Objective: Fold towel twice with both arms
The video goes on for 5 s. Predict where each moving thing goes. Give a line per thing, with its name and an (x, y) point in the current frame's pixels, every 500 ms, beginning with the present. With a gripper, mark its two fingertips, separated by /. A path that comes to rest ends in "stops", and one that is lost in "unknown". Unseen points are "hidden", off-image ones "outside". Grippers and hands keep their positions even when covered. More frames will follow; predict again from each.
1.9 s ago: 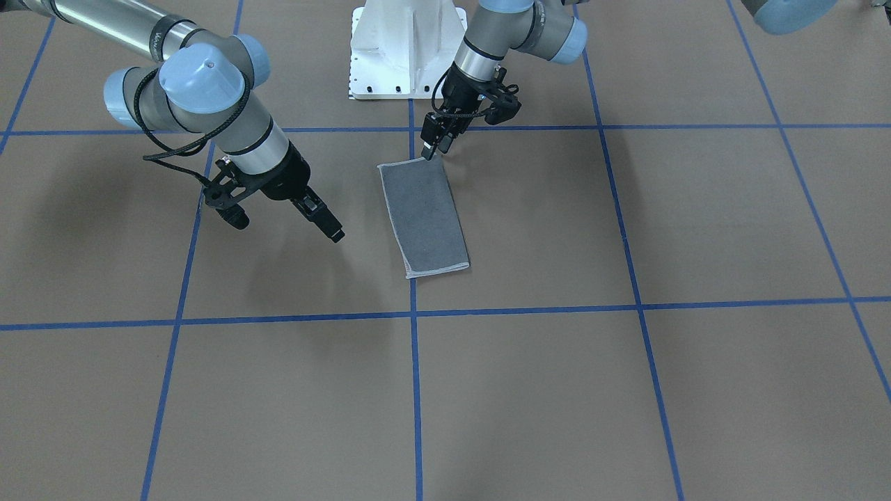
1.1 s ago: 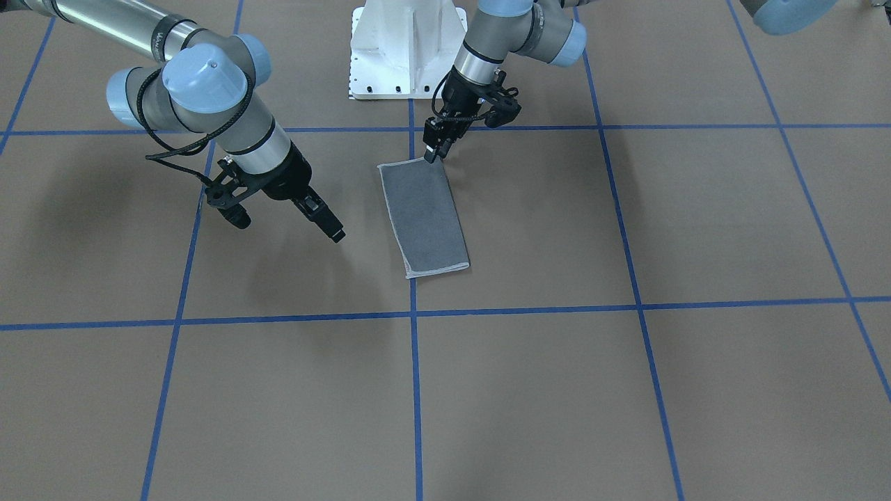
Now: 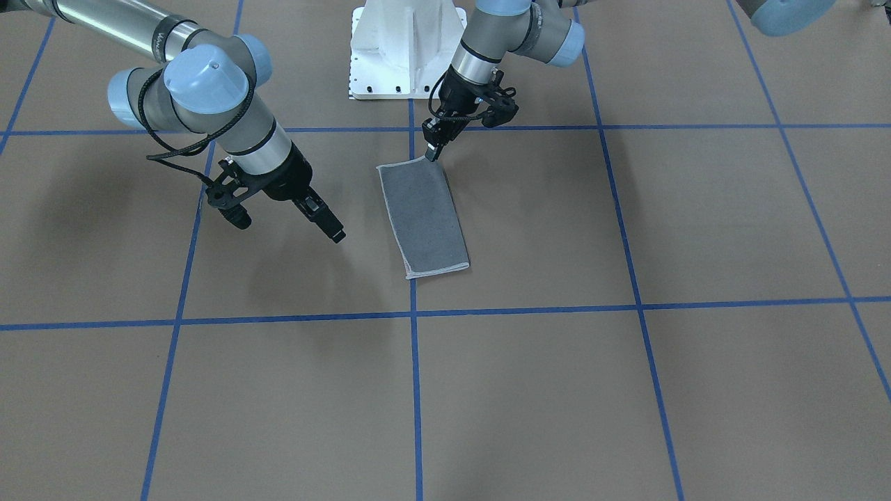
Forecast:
grey towel with pink inner side: (423, 217) (425, 218) (425, 222) (426, 227) (426, 236) (425, 245) (423, 254) (421, 264) (421, 268) stops
robot's left gripper: (430, 160)/(429, 160) (431, 161)/(430, 161) (441, 166)/(441, 167) (446, 172)/(445, 173) (447, 186)/(446, 186) (431, 206)/(430, 206) (418, 236)/(417, 236) (417, 260)/(416, 260) (425, 276)/(425, 276) (426, 287)/(426, 288) (427, 299)/(424, 302)
robot's right gripper: (341, 239)/(314, 211) (340, 240)/(313, 213) (340, 242)/(313, 214) (339, 242)/(313, 214) (338, 242)/(312, 214) (335, 243)/(309, 215) (298, 251)/(271, 224) (289, 254)/(261, 226) stops

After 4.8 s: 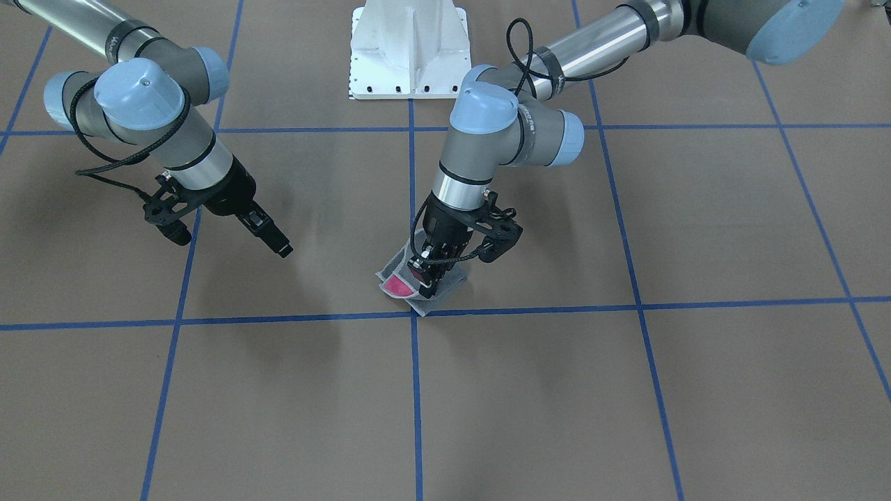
robot's left gripper: (426, 295)/(425, 295) (433, 305)/(414, 319) (437, 290)/(404, 313) (490, 259)/(462, 280) (519, 248)/(494, 269) stops
robot's right gripper: (288, 253)/(261, 226) (289, 254)/(262, 226) (315, 250)/(286, 225) (364, 265)/(334, 241) (392, 276)/(359, 261) (404, 287)/(371, 283) (404, 290)/(378, 290) (400, 292)/(378, 292) (397, 293)/(383, 294) (393, 294)/(387, 294) (390, 291)/(390, 291)

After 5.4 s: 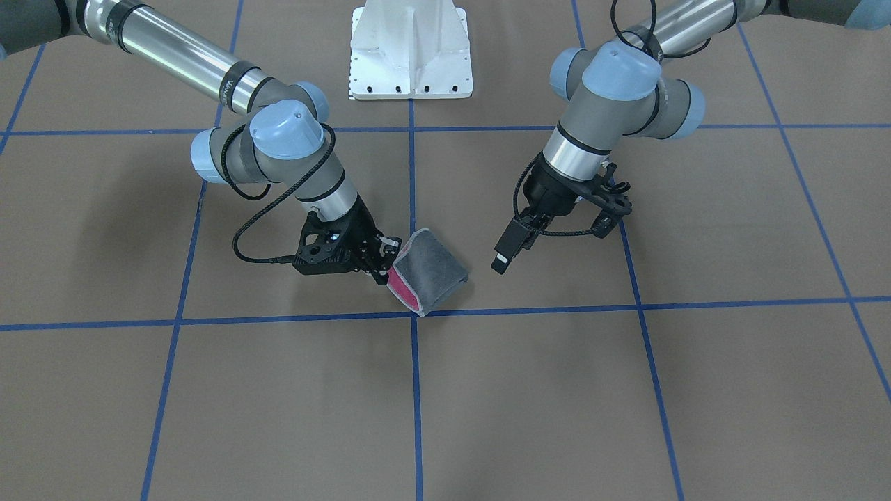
robot's right gripper: (386, 283)/(386, 283) (381, 283)/(381, 283) (395, 281)/(366, 282) (420, 270)/(374, 271) (428, 267)/(383, 268) (428, 272)/(383, 272) (428, 271)/(383, 271) (420, 274)/(389, 274) (411, 275)/(384, 274) stops

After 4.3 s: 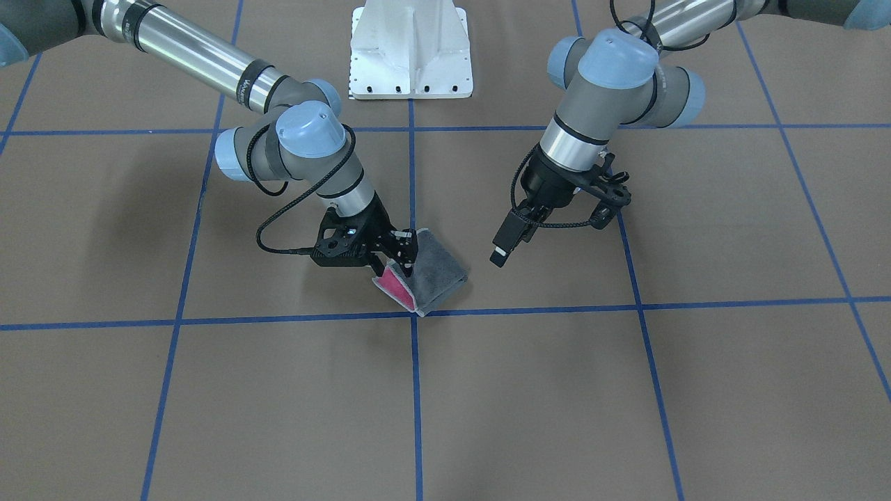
robot's left gripper: (522, 242)/(496, 263) (521, 242)/(496, 263) (520, 241)/(495, 263) (519, 241)/(493, 263) (517, 241)/(492, 263) (513, 241)/(487, 263) (512, 242)/(486, 264) (512, 242)/(486, 264) (510, 242)/(484, 264) (506, 247)/(479, 270) (484, 263)/(456, 285)
robot's right gripper: (410, 275)/(384, 274) (410, 273)/(388, 273) (410, 272)/(391, 272) (406, 271)/(396, 271) (402, 269)/(398, 269) (401, 267)/(400, 267) (399, 269)/(399, 269) (391, 277)/(391, 277) (388, 279)/(384, 279) (390, 279)/(350, 280) (324, 282)/(279, 283)

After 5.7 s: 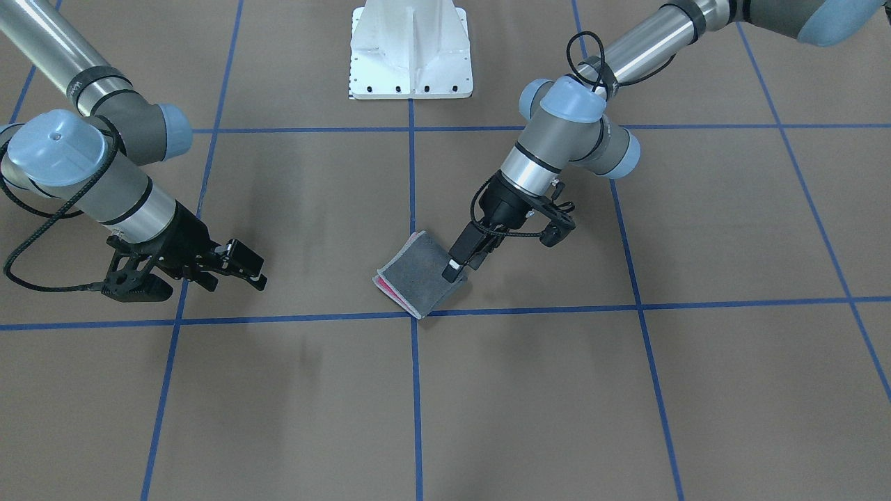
robot's left gripper: (470, 269)/(447, 280) (464, 269)/(443, 276) (453, 274)/(432, 281) (452, 282)/(430, 290) (448, 285)/(423, 291) (450, 284)/(425, 291) (450, 284)/(425, 291) (451, 284)/(425, 291) (445, 279)/(419, 285) (474, 256)/(450, 260) (600, 237)/(571, 239)
robot's right gripper: (263, 286)/(218, 288) (256, 286)/(212, 286) (255, 286)/(210, 286) (255, 285)/(210, 286) (255, 285)/(210, 285) (255, 284)/(210, 285) (255, 284)/(211, 285) (256, 284)/(211, 285) (255, 284)/(210, 285) (229, 286)/(184, 286) (150, 294)/(103, 295)

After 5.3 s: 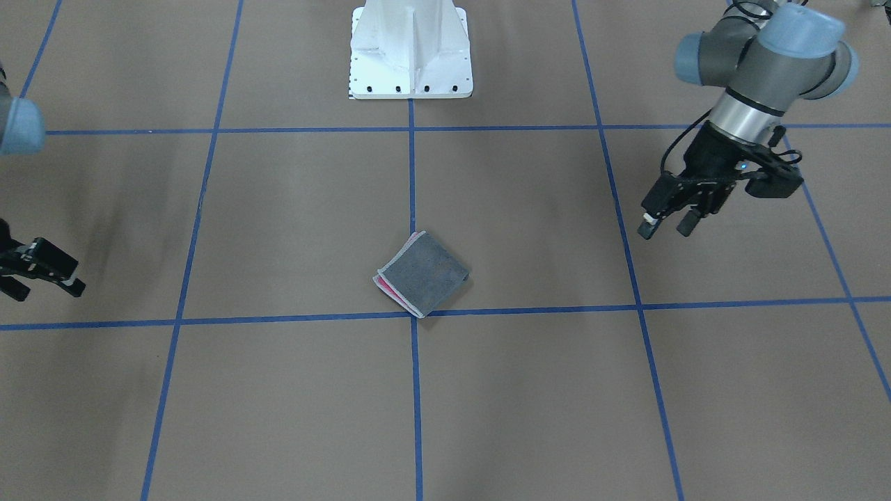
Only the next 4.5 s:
robot's left gripper: (681, 236)/(645, 237) (801, 220)/(750, 219) (862, 189)/(810, 184) outside/(853, 164) outside/(882, 160) outside stops
robot's right gripper: (81, 293)/(29, 297) outside outside outside outside stops

